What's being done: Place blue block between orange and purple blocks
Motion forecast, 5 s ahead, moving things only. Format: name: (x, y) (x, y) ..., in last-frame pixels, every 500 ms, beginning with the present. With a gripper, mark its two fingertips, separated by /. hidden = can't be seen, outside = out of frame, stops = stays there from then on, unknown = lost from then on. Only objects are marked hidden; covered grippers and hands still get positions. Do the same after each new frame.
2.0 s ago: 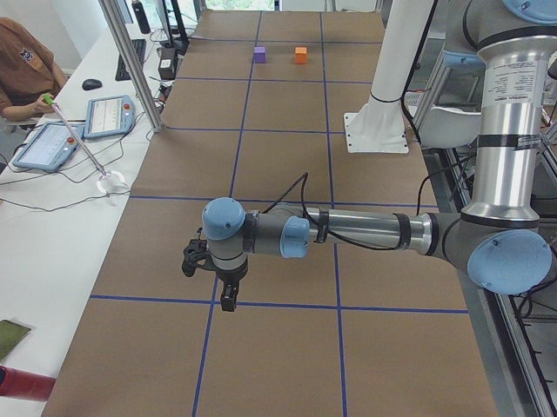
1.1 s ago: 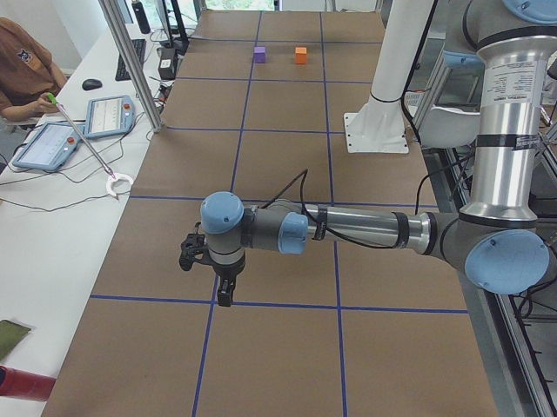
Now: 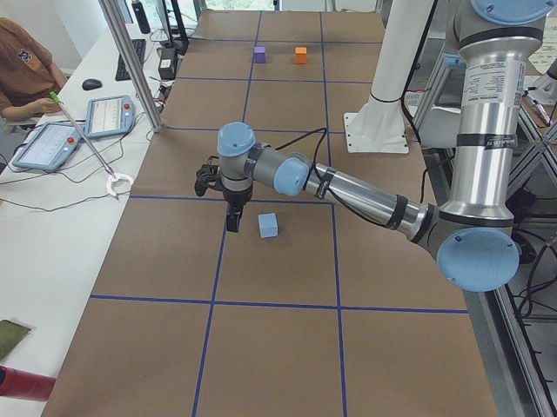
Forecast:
light blue block: (268, 225) (268, 225) (268, 225) (268, 225) (268, 225) (268, 225) (269, 195) (269, 158) (270, 122) stops
robot's left gripper: (239, 225)/(245, 200) (253, 214)/(253, 192) (260, 222)/(258, 202) (261, 228)/(259, 209) (266, 232)/(264, 213) (268, 233)/(266, 217) (272, 217)/(272, 205) (270, 168)/(270, 157) (270, 126)/(271, 117) (265, 115)/(266, 107) (268, 125)/(269, 118)

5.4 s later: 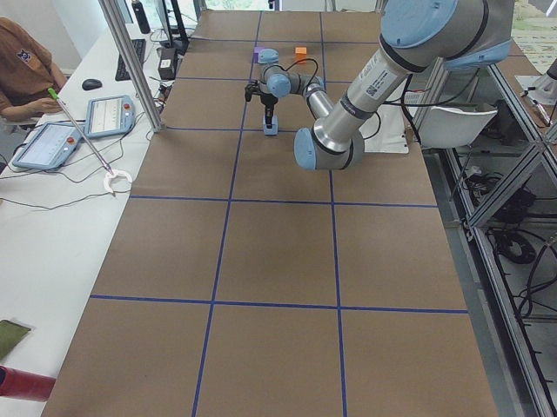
robot's left gripper: (270, 129)/(271, 122) (269, 129)/(271, 117) (260, 119)/(262, 105) (258, 127)/(261, 112) (249, 155)/(255, 139) (234, 189)/(245, 171) (228, 208)/(241, 190) stops
robot's right gripper: (267, 9)/(267, 4) outside outside (262, 15)/(265, 9) (268, 67)/(270, 57) (265, 108)/(267, 97) (266, 124)/(268, 111) (270, 126)/(271, 114) (271, 133)/(272, 120) (272, 132)/(272, 124) (266, 110)/(267, 103)

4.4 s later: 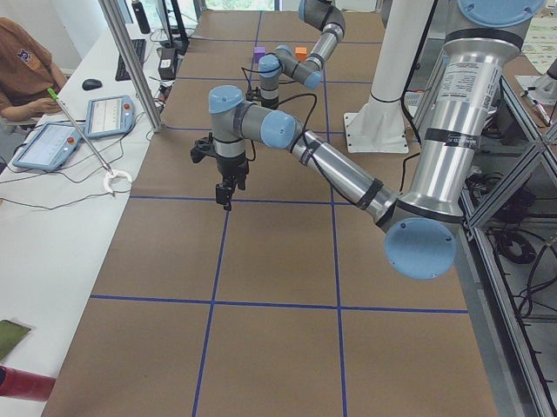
light blue block: hidden hidden hidden (258, 22) (267, 22) (275, 24) (276, 35) (276, 40) (275, 44) (278, 48) (281, 52)
robot's left gripper: (228, 209)/(242, 191) (228, 209)/(242, 190) (230, 206)/(244, 187) (236, 208)/(247, 186) (235, 215)/(246, 192) (235, 223)/(245, 200) stops
robot's right gripper: (271, 133)/(272, 123) (268, 123)/(269, 116) (261, 66)/(263, 61) (256, 21)/(257, 16) (273, 19)/(273, 14) (276, 30)/(275, 25) (279, 41)/(278, 36) (280, 45)/(279, 39) (276, 51)/(275, 46) (279, 55)/(279, 50) (282, 59)/(281, 54)

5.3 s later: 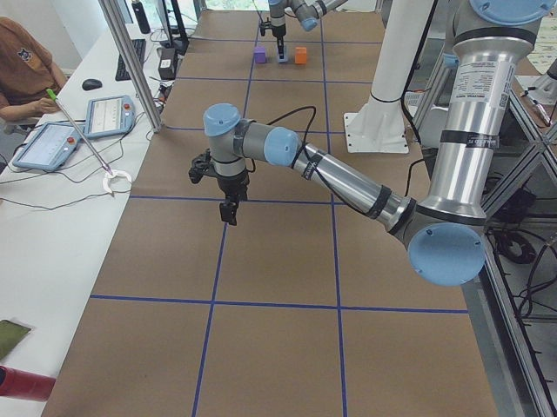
robot's left gripper: (233, 224)/(244, 201) (231, 226)/(242, 204) (231, 226)/(242, 204) (231, 225)/(242, 203) (226, 241)/(242, 218) (227, 288)/(244, 260) (236, 324)/(251, 293) (234, 327)/(247, 295) stops
robot's right gripper: (282, 60)/(282, 55) (283, 60)/(282, 53) (279, 54)/(279, 46) (273, 23)/(273, 18) (270, 2)/outside outside (271, 7)/(270, 1) (267, 9)/(267, 4) (266, 11)/(266, 5) (273, 10)/(273, 5) (276, 11)/(275, 5)

